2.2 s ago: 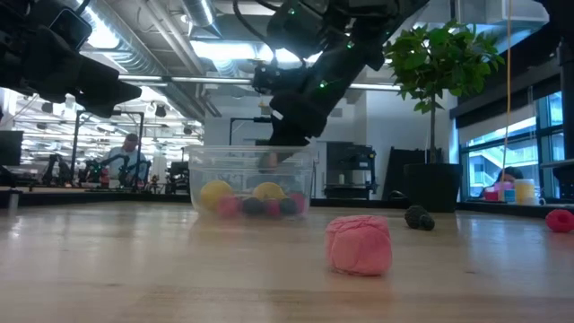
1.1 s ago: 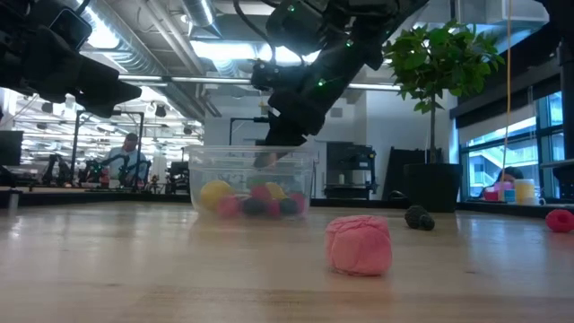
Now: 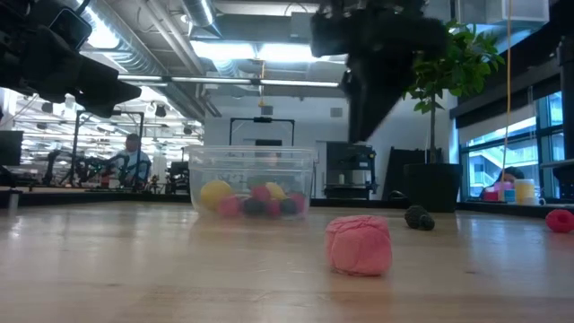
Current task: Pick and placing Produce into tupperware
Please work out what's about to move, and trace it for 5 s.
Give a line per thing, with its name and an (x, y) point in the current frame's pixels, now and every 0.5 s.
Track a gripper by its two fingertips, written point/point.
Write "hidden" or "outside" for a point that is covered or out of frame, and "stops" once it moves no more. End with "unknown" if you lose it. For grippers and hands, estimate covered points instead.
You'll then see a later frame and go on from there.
robot's right gripper: (364, 140)/(354, 142) (424, 203)/(406, 196) (423, 214)/(405, 205) (424, 214)/(405, 206) (438, 214)/(416, 207) (429, 189)/(407, 184) (442, 193)/(409, 185) (437, 193)/(400, 184) (432, 193)/(395, 184) (433, 199)/(395, 191) (454, 232)/(414, 222)

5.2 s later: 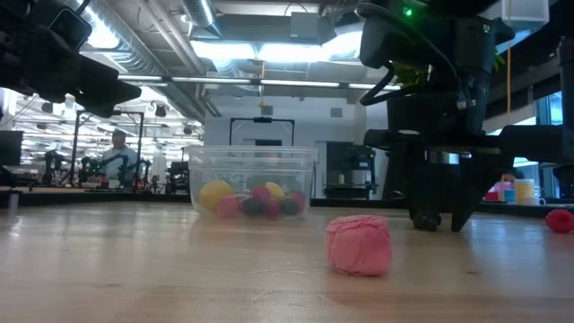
blackberry: (427, 220) (418, 219) (414, 218) (417, 218) (399, 203) (351, 165) (301, 125) (257, 114) (241, 139) (239, 160) (240, 171)
robot's right gripper: (453, 233)/(414, 222) (446, 230)/(408, 219) (435, 226)/(399, 215) (433, 232)/(397, 221) (428, 234)/(407, 228) (401, 218)/(382, 212) (301, 126)/(293, 124) (253, 110)/(252, 110) (232, 141)/(232, 140) (234, 165)/(235, 163) (236, 176)/(237, 173)

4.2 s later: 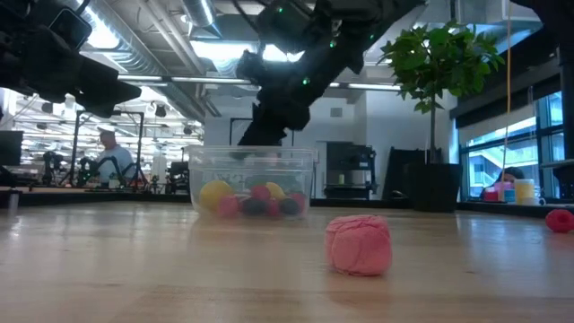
blackberry: (239, 153) (240, 164) (240, 174) (239, 187) stops
robot's right gripper: (233, 156)/(234, 154) (236, 173)/(237, 170) (235, 175)/(236, 173) (234, 174)/(235, 172) (234, 175)/(236, 171) (229, 165)/(231, 162) (221, 125)/(222, 125) (268, 83)/(262, 91) (328, 64)/(321, 77) (376, 131)/(362, 139) (366, 189)/(352, 190)

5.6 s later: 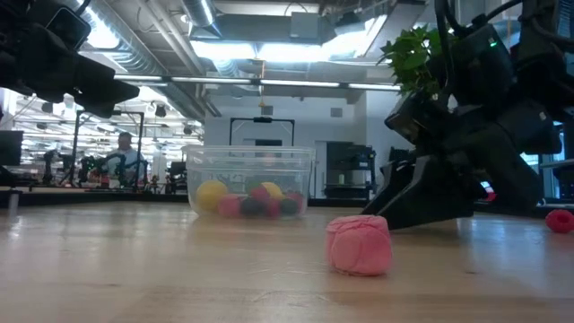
robot's right gripper: (374, 230)/(359, 226) (371, 231)/(363, 229) (369, 230)/(364, 229) (344, 153)/(341, 155) (311, 87)/(309, 89) (292, 42)/(293, 45) (280, 54)/(281, 57) (261, 114)/(262, 116) (274, 166)/(274, 167) (279, 187)/(279, 187) (279, 186)/(279, 187)

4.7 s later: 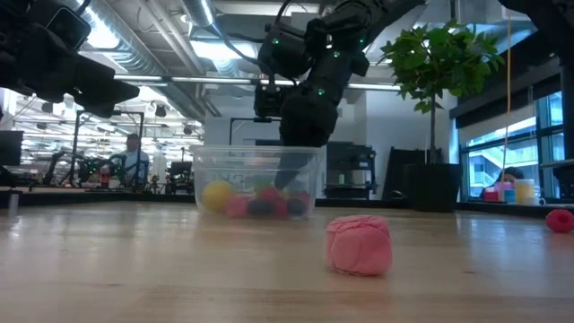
robot's right gripper: (279, 186)/(279, 187) (279, 186)/(279, 187) (278, 186)/(279, 187) (275, 181)/(275, 183) (268, 97)/(267, 105) outside/(290, 13) (343, 32)/(324, 52) (398, 25)/(366, 52) (426, 3)/(383, 33) outside/(367, 43) (372, 95)/(310, 120)

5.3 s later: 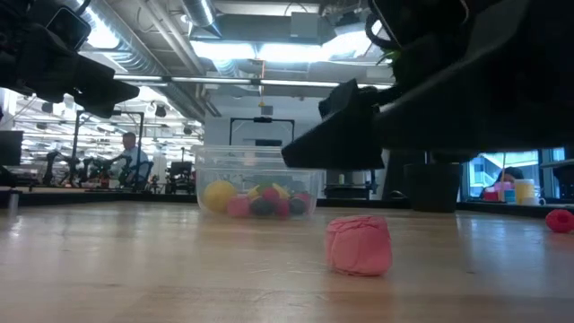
pink fruit chunk: (358, 245) (357, 245) (350, 244) (339, 236) (315, 152) (284, 55) (275, 98) (266, 140) (264, 171) (264, 186) (265, 188)
robot's right gripper: (384, 129)/(291, 153) (406, 279)/(308, 250) (370, 271)/(312, 253) (352, 267)/(312, 254) (301, 140)/(279, 149) (274, 34)/(270, 46) (259, 68)/(261, 74) (254, 146)/(256, 150) (258, 176)/(259, 178) stops

